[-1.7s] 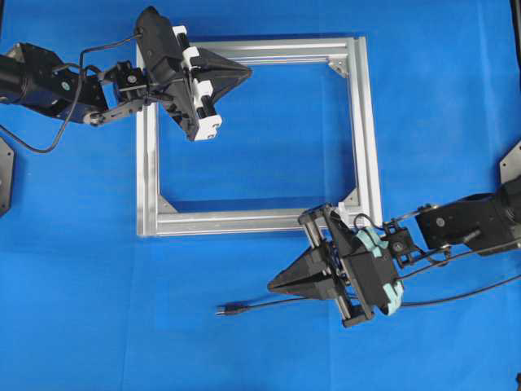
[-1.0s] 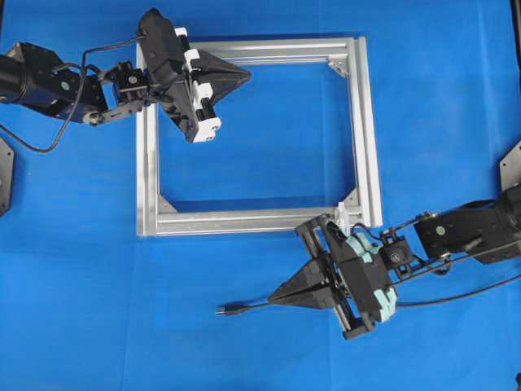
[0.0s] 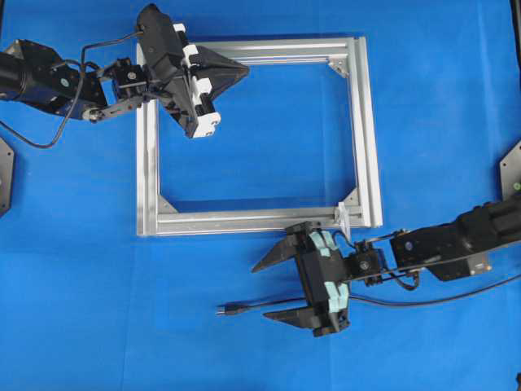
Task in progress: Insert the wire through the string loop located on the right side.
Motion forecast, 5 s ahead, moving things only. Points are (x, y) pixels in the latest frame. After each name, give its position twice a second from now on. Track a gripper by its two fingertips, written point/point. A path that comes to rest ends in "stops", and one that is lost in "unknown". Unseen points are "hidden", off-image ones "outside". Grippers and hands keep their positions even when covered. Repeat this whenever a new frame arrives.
black wire with plug: (366, 301) (366, 297) (366, 294) (367, 292) (368, 292) (369, 292) (369, 292) (374, 289) (397, 276) (426, 260) (441, 252)
robot's right gripper: (254, 320)/(246, 272) (250, 314)/(245, 279) (249, 298)/(249, 296) (251, 300)/(251, 299) (259, 302)/(259, 301) (259, 302)/(259, 301) (259, 302)/(259, 301) (261, 302)/(260, 300) (314, 286)/(313, 285) (387, 270)/(387, 269) (404, 262)/(404, 261)

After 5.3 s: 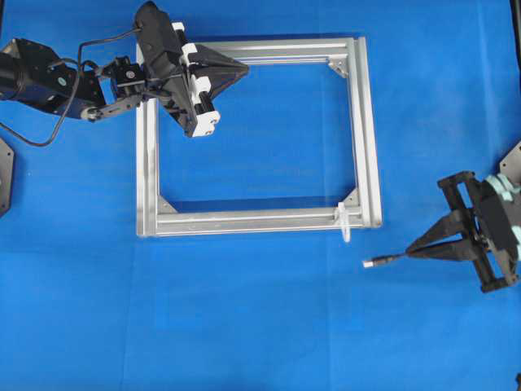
black wire with plug: (441, 248) (440, 214) (438, 211) (438, 211) (438, 211) (437, 211) (434, 211) (422, 218) (414, 222) stops
robot's left gripper: (242, 71)/(243, 75) (242, 72)/(244, 76) (243, 72)/(244, 75) (243, 71)/(244, 75) (243, 71)/(244, 75) (243, 73)/(245, 76) (244, 74)/(245, 78) (244, 74)/(245, 78) (244, 75)/(245, 79) (244, 143)/(245, 147) (225, 229)/(225, 233)
robot's right gripper: (404, 258)/(404, 257) (397, 223)/(397, 222) (396, 219)/(395, 218) (396, 219)/(396, 218) (396, 219)/(395, 218) (396, 219)/(395, 218) (390, 219)/(390, 217) (361, 221)/(361, 220) (343, 225)/(343, 223) stops

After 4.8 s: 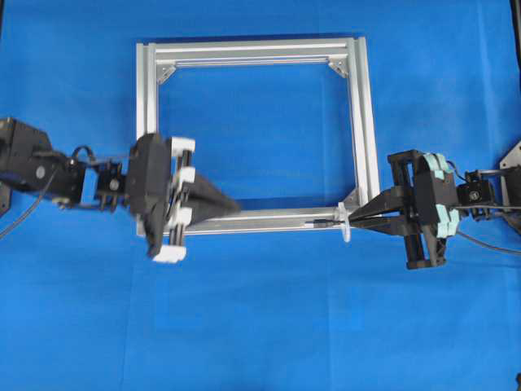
robot's left gripper: (232, 207)/(232, 211) (227, 229)/(226, 233) (287, 218)/(287, 222) (319, 218)/(319, 222) (320, 205)/(318, 252) (321, 205)/(319, 258) (319, 208)/(318, 259) (319, 208)/(318, 259) (324, 224)/(324, 233) stops
robot's right gripper: (343, 224)/(343, 223) (343, 224)/(343, 223) (343, 224)/(343, 223) (343, 224)/(343, 223) (343, 224)/(343, 223) (343, 224)/(343, 223) (343, 224)/(343, 223) (343, 224)/(343, 223) (343, 224)/(343, 223) (343, 224)/(343, 222) (346, 249)/(342, 196)

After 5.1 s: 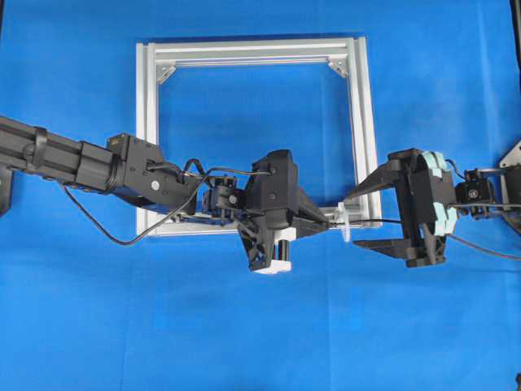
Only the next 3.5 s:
black wire with plug: (414, 225) (404, 225) (363, 231) (328, 231) (323, 229) (332, 226) stops
robot's left gripper: (322, 226)/(322, 235) (303, 223)/(303, 232) (226, 211)/(225, 220) (147, 209)/(146, 218) (133, 212)/(131, 221) (135, 193)/(128, 241) (132, 192)/(124, 238) (129, 186)/(119, 233)
robot's right gripper: (346, 249)/(342, 196) (346, 249)/(342, 196) (346, 249)/(342, 196) (347, 249)/(343, 196) (347, 249)/(343, 196) (348, 249)/(343, 196) (353, 244)/(348, 189) (364, 237)/(358, 178)

